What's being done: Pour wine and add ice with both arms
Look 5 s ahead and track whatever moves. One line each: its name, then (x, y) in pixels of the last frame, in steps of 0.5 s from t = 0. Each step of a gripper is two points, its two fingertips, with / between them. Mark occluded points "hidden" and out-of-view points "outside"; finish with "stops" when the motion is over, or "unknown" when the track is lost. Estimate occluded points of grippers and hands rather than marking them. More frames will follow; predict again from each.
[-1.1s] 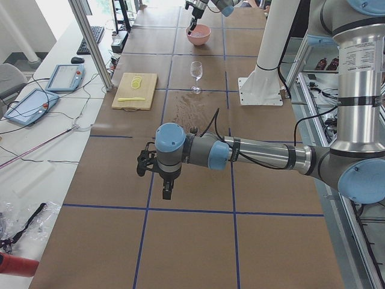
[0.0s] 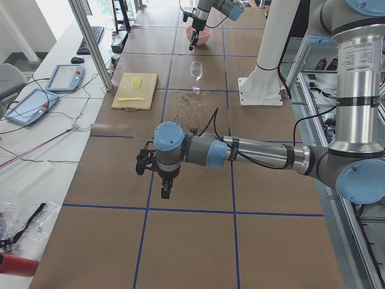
clear ice cube: (191, 51) (198, 58) (198, 60) (197, 62) (197, 68) (197, 74) stops
robot's left gripper: (167, 195)/(171, 174) (167, 195)/(171, 174) (167, 195)/(171, 174) (167, 195)/(171, 174) (167, 195)/(171, 174) (167, 195)/(171, 174) (167, 195)/(171, 174) (167, 195)/(171, 175) (167, 194)/(171, 173) (169, 195)/(172, 175) (176, 202)/(181, 181)
robot's right gripper: (189, 50)/(189, 49) (197, 58)/(196, 56) (197, 60)/(197, 58) (195, 60)/(195, 59) (195, 60)/(195, 59) (195, 61)/(195, 57) (194, 58)/(193, 51) (182, 42)/(181, 34) (181, 19)/(177, 13) (190, 9)/(186, 4) (200, 9)/(198, 3)

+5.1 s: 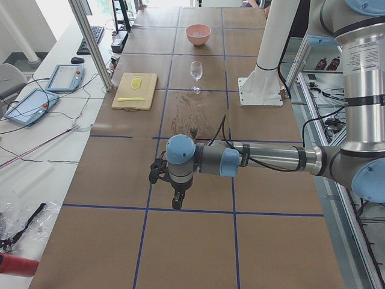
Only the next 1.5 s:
robot's left gripper: (179, 205)/(185, 185) (185, 211)/(191, 190) stops

